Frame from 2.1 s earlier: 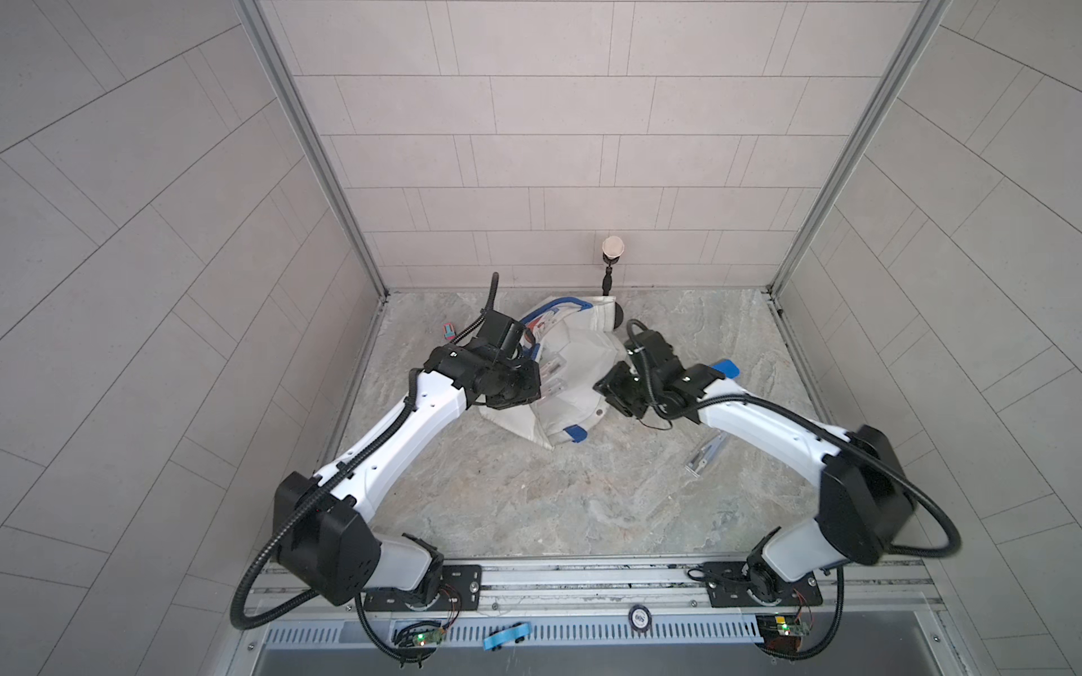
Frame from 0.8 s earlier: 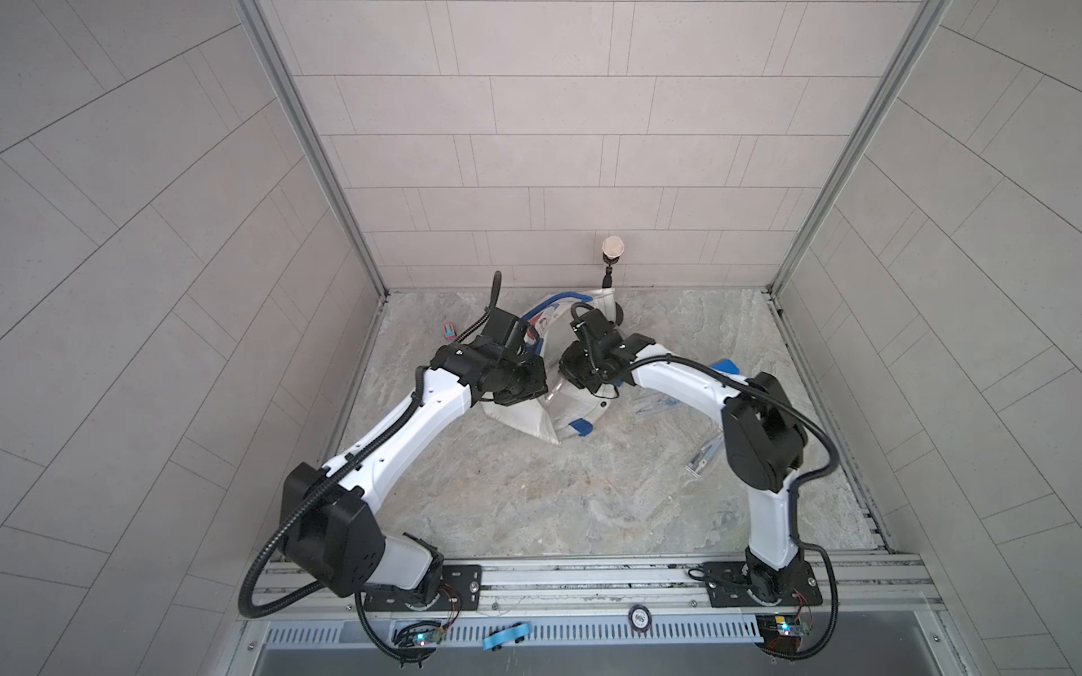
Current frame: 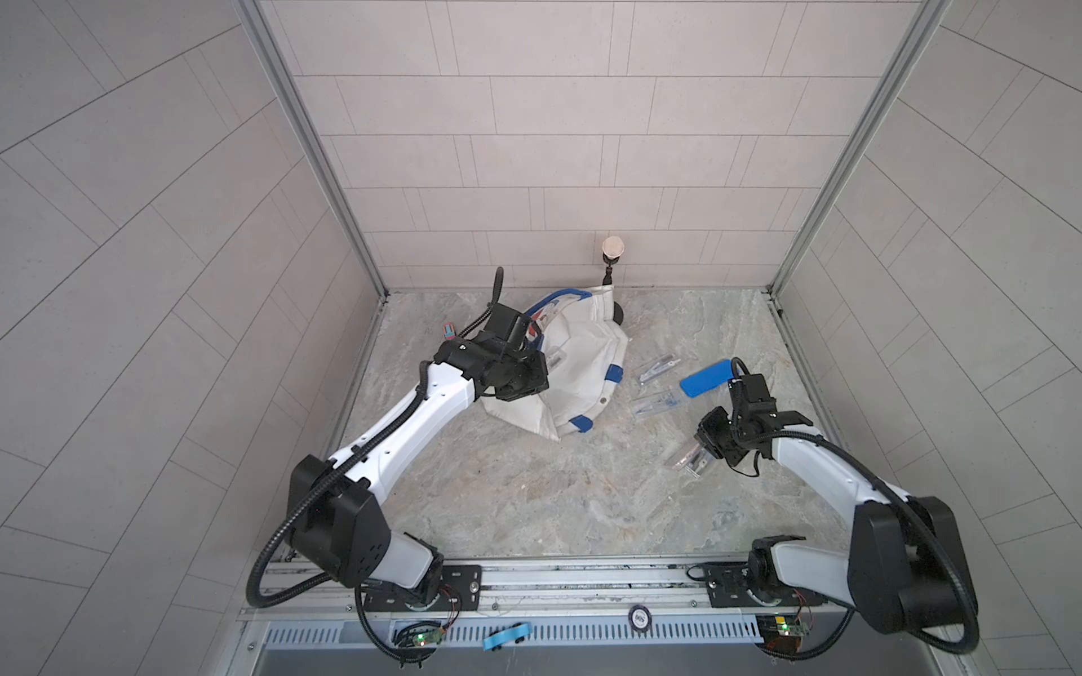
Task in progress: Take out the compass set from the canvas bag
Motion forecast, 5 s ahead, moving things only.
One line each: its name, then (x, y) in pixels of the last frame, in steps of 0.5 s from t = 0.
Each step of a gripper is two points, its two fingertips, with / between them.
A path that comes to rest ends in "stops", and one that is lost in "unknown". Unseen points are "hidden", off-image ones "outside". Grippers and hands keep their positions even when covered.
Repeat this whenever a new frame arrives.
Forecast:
white canvas bag with blue handles: (558, 363) (558, 363) (558, 365) (553, 370) (553, 368) (551, 363) (538, 363) (538, 360) (536, 363) (532, 366) (529, 369)
left gripper: (548, 385)/(544, 390) (548, 385)/(544, 390) (545, 387)/(541, 392) (541, 392)/(538, 397) (543, 392)/(539, 397) (543, 392)/(539, 397) (526, 385)/(522, 390) (529, 384)/(526, 389) (529, 387)/(526, 392) (519, 390)/(516, 395) (509, 393)/(505, 398)
right gripper: (693, 438)/(702, 446) (688, 430)/(699, 441) (653, 398)/(666, 412) (568, 380)/(581, 393) (542, 375)/(552, 390) (538, 367)/(546, 382) (533, 368)/(544, 382) (522, 350)/(531, 365) (524, 365)/(533, 380) (525, 361)/(534, 375) (527, 357)/(536, 369)

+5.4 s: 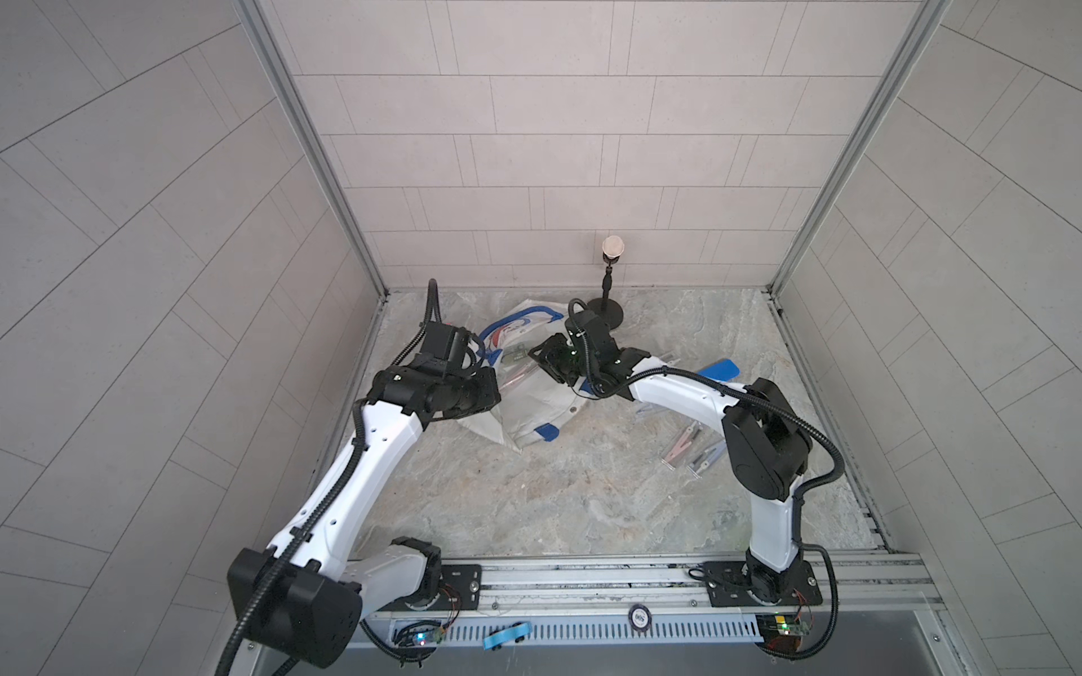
white canvas bag with blue handles: (526, 372) (533, 375) (533, 371) (531, 367) (531, 365) (540, 368) (541, 367) (545, 364) stops
pink compass in clear case: (517, 377) hidden hidden hidden hidden hidden (551, 379) (603, 408) (640, 445) stops
left gripper: (500, 395)/(497, 401) (519, 406)/(516, 411) (524, 404)/(521, 409) (525, 401)/(522, 406) (527, 399)/(524, 404) stops
right gripper: (527, 353)/(538, 365) (521, 370)/(531, 384) (516, 369)/(526, 383) (516, 367)/(526, 381) (517, 367)/(526, 378) (527, 366)/(534, 374) (548, 361)/(557, 371) (607, 388)/(615, 398) (645, 427)/(653, 437) (642, 438)/(653, 451) (630, 406)/(642, 419)

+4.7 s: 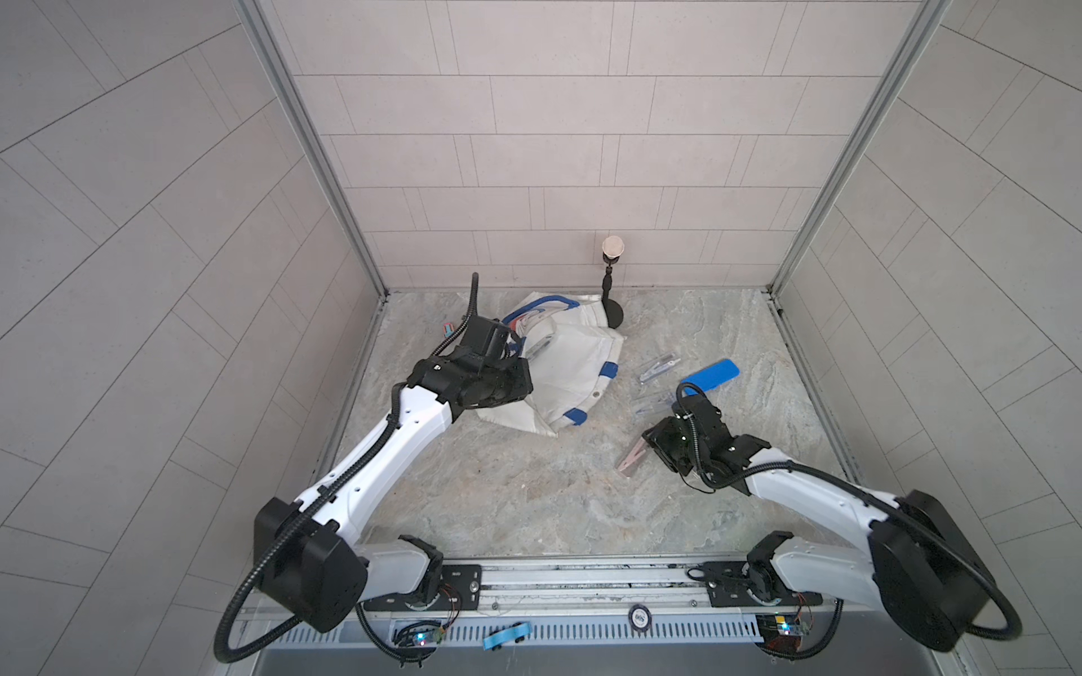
compass case with white label: hidden hidden hidden hidden hidden hidden (598, 379) (624, 408) (606, 423) stops
right gripper: (642, 434)/(654, 448) (599, 396)/(611, 410) (557, 379)/(568, 393) (539, 365)/(549, 380) (536, 368)/(544, 382) (550, 364)/(558, 374) (597, 370)/(605, 379) (624, 400)/(631, 408) (608, 411)/(617, 421) (614, 399)/(626, 412) (549, 380)/(561, 394)

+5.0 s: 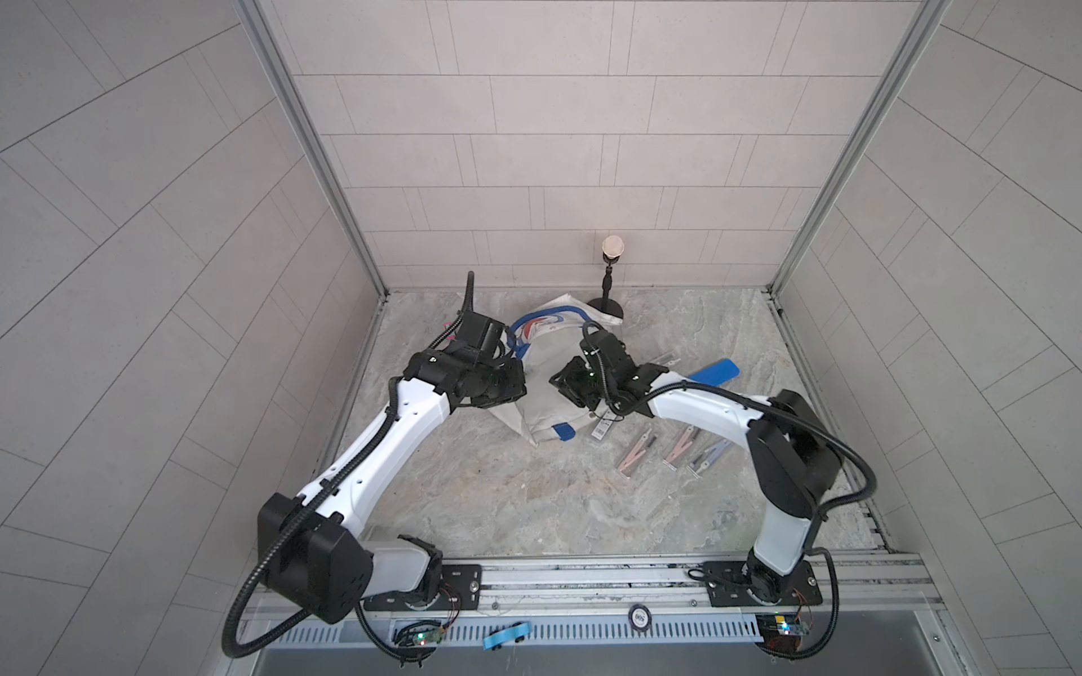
white canvas bag with blue handles: (551, 367) (556, 370) (556, 367) (554, 366) (549, 365) (552, 359) (553, 352) (535, 344) (520, 345) (511, 346) (510, 346)
green compass in clear case: hidden hidden hidden hidden (534, 389) (584, 383) (631, 384) (613, 375) stops
left gripper: (526, 390)/(522, 395) (536, 395)/(533, 400) (538, 394)/(534, 399) (536, 391)/(532, 396) (533, 385)/(529, 390) (527, 372)/(524, 377) (524, 355)/(521, 360) (513, 348)/(510, 353) (497, 345)/(482, 373) (474, 343)/(439, 382) (439, 348)/(402, 374)
right gripper: (549, 380)/(561, 394) (533, 375)/(543, 390) (532, 378)/(541, 391) (533, 376)/(541, 387) (536, 370)/(543, 379) (589, 363)/(595, 370) (634, 367)/(641, 373) (614, 357)/(622, 364) (612, 362)/(622, 372) (621, 355)/(638, 368) (665, 346)/(692, 359)

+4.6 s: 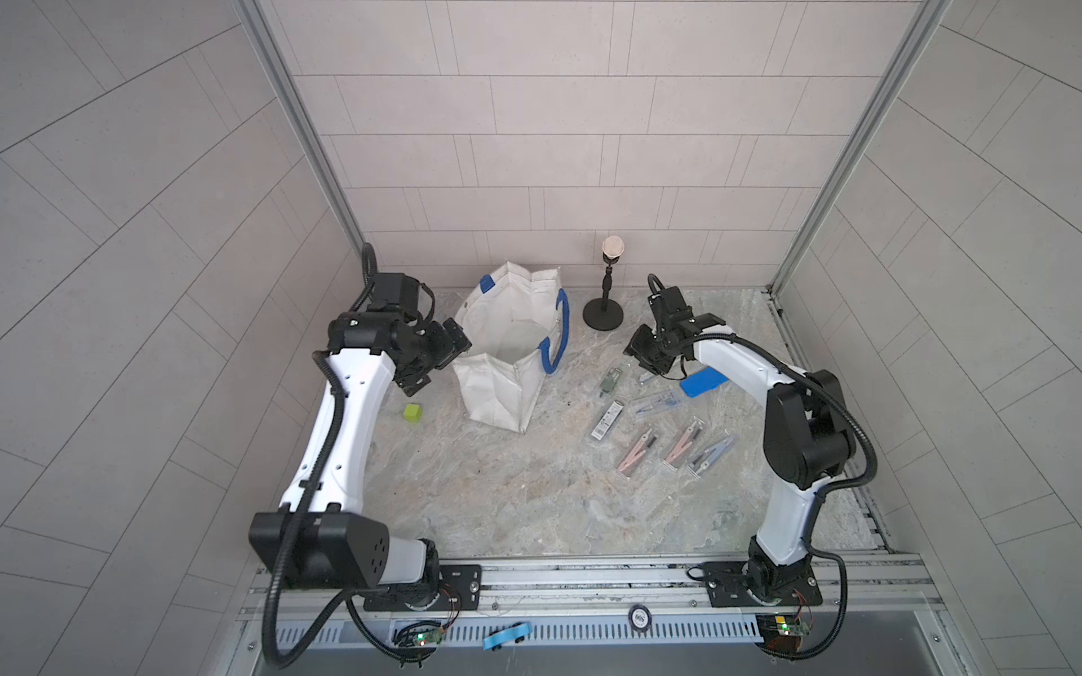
left gripper: (468, 343)/(429, 380) (431, 349)/(396, 373) (423, 369)/(381, 379) (449, 383)/(396, 387) (455, 368)/(406, 375) (455, 371)/(407, 377) (458, 381)/(408, 386) stops
right gripper: (624, 352)/(642, 365) (676, 345)/(704, 358) (709, 345)/(752, 355) (702, 350)/(758, 357) (700, 355)/(760, 363) (724, 371)/(790, 382) (707, 387)/(770, 392) (700, 388)/(764, 392) stops

